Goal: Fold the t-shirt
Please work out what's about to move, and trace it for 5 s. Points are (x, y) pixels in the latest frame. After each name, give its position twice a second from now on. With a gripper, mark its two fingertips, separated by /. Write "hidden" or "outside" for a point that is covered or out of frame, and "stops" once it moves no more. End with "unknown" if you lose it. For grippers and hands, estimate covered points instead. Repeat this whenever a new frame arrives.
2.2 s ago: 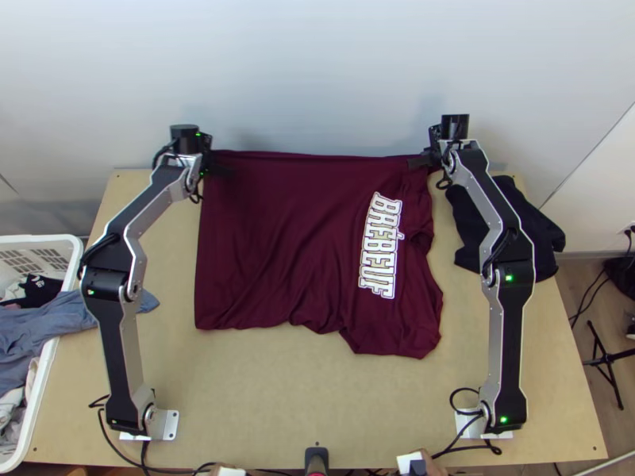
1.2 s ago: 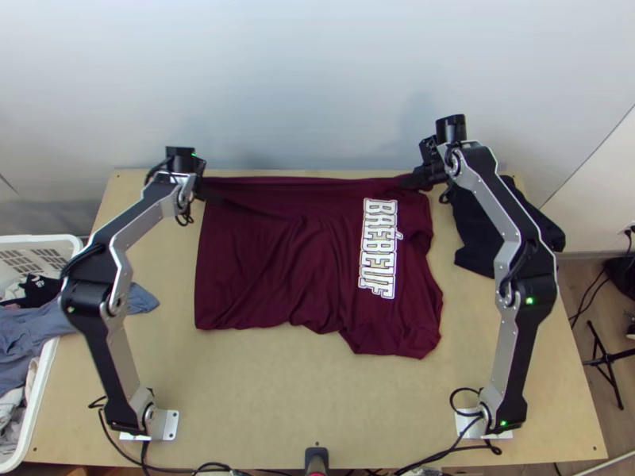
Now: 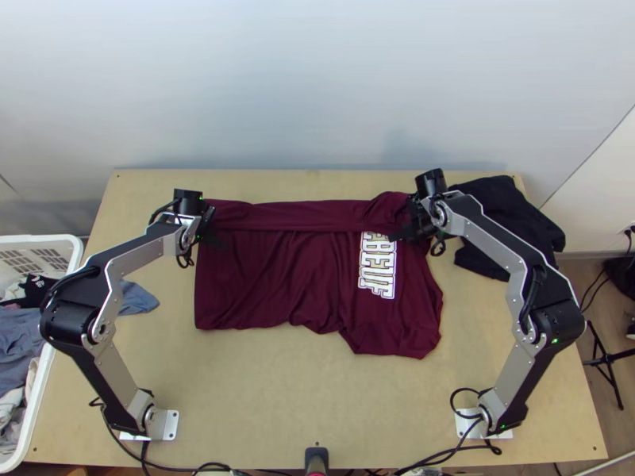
robot's left gripper: (201, 226)/(204, 228) (186, 214)/(213, 228) (180, 213)/(210, 229) (195, 265)/(218, 289) (204, 291)/(222, 318) (207, 300)/(222, 329) (205, 303)/(219, 332) (207, 305)/(218, 329) (212, 317)/(214, 322) (211, 321)/(211, 321) (198, 274)/(198, 274)
robot's right gripper: (407, 233)/(409, 233) (395, 236)/(422, 227) (403, 243)/(435, 232) (403, 298)/(434, 280) (409, 336)/(435, 313) (412, 344)/(437, 320) (413, 348)/(437, 326) (418, 341)/(432, 328) (422, 334)/(424, 331) (422, 330)/(423, 330) (432, 288)/(432, 287)

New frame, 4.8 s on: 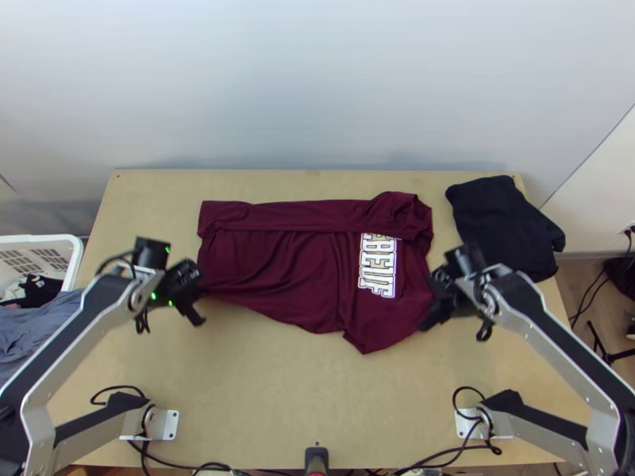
maroon t-shirt: (320, 265) (320, 248) (319, 240) (319, 235) stops
robot's left gripper: (203, 295)/(203, 295) (199, 250)/(199, 250) (199, 232)/(199, 232) (208, 229)/(208, 229) (196, 224)/(211, 233) (171, 207)/(199, 220) (167, 223)/(194, 225) (182, 234)/(206, 231) (195, 237)/(215, 232) (217, 239)/(236, 234) (234, 235)/(235, 235)
robot's right gripper: (428, 309)/(428, 309) (432, 256)/(432, 256) (428, 225)/(428, 225) (422, 213)/(422, 213) (418, 210)/(427, 208) (419, 206)/(446, 200) (424, 208)/(453, 201) (421, 223)/(451, 215) (419, 228)/(450, 220) (416, 232)/(446, 224) (416, 236)/(446, 227)

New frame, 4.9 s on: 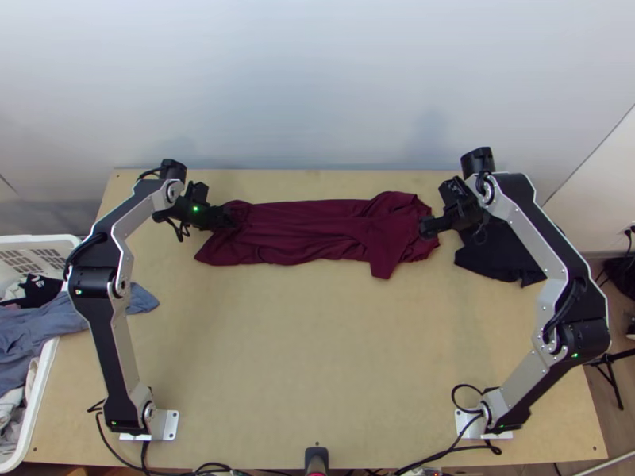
maroon t-shirt: (321, 233) (309, 235) (293, 236) (285, 235) (308, 231) (325, 228) (330, 229) stops
robot's left gripper: (233, 236)/(237, 235) (210, 234)/(211, 233) (169, 231)/(170, 231) (213, 214)/(214, 213) (291, 195)/(292, 195) (346, 188)/(347, 187) (356, 205)/(371, 200) (337, 217)/(356, 214) (291, 224)/(314, 232) (276, 239)/(299, 251) (272, 240)/(295, 254)
robot's right gripper: (416, 235)/(447, 226) (417, 235)/(448, 226) (412, 236)/(442, 227) (409, 238)/(439, 229) (410, 245)/(442, 237) (413, 252)/(445, 243) (417, 251)/(449, 243) (418, 248)/(449, 240) (404, 239)/(435, 227) (371, 213)/(393, 202) (341, 206)/(342, 205)

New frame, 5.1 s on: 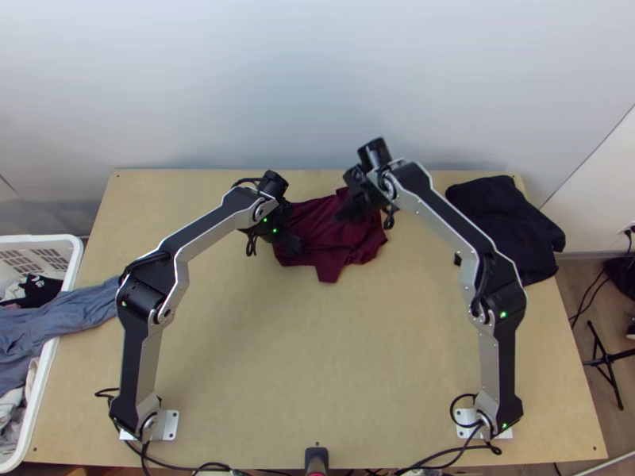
maroon t-shirt: (330, 230) (333, 230) (336, 230) (339, 231) (340, 231) (333, 232) (313, 235) (306, 225) (346, 186) (433, 162) (486, 167)
robot's left gripper: (272, 240)/(295, 253) (271, 237)/(294, 251) (276, 237)/(299, 250) (291, 228)/(311, 236) (264, 225)/(283, 230) (261, 229)/(281, 233) (253, 233)/(272, 237) (235, 237)/(256, 241) (225, 238)/(247, 245) (215, 257)/(236, 265) (213, 262)/(234, 271)
robot's right gripper: (340, 213)/(340, 213) (377, 234)/(377, 234) (428, 234)/(438, 231) (398, 233)/(422, 230) (385, 224)/(405, 226) (359, 225)/(378, 227) (320, 233)/(336, 233) (315, 219)/(317, 219) (350, 161)/(352, 161) (442, 124)/(444, 125) (509, 144)/(511, 146)

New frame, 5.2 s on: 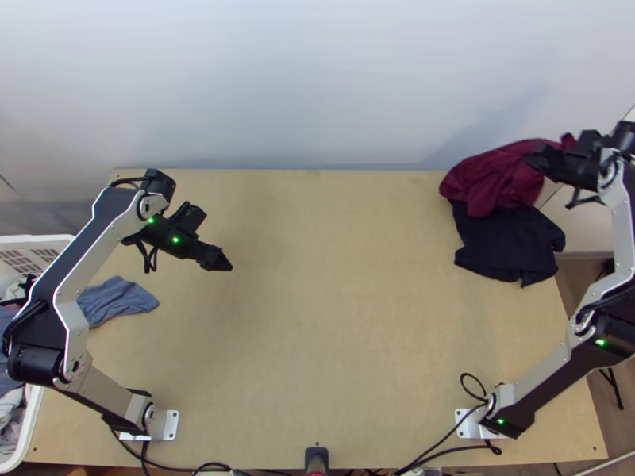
maroon t-shirt: (499, 177) (503, 203) (506, 225) stops
robot's left gripper: (212, 261)/(232, 271) (211, 268)/(231, 278) (211, 272)/(231, 282) (214, 276)/(233, 286) (204, 267)/(226, 281) (185, 264)/(212, 278) (178, 262)/(206, 276) (168, 266)/(198, 281) (151, 264)/(188, 276) (133, 266)/(173, 273) (130, 277)/(171, 284)
robot's right gripper: (521, 154)/(524, 156) (527, 221)/(529, 223) (529, 248)/(548, 266) (575, 240)/(604, 259) (542, 203)/(545, 204) (494, 202)/(494, 202) (474, 208)/(503, 214) (497, 186)/(535, 193) (536, 229)/(586, 240) (551, 261)/(610, 275) (526, 268)/(579, 279)

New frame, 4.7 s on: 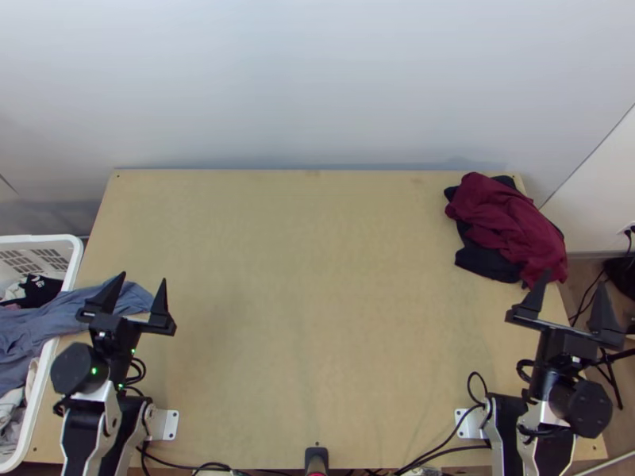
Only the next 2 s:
robot's left gripper: (128, 271)/(169, 279) (134, 279)/(174, 286) (143, 284)/(181, 291) stops
robot's right gripper: (544, 265)/(602, 278) (509, 272)/(559, 280) (480, 283)/(525, 284) (475, 285)/(520, 284) (474, 285)/(519, 284)

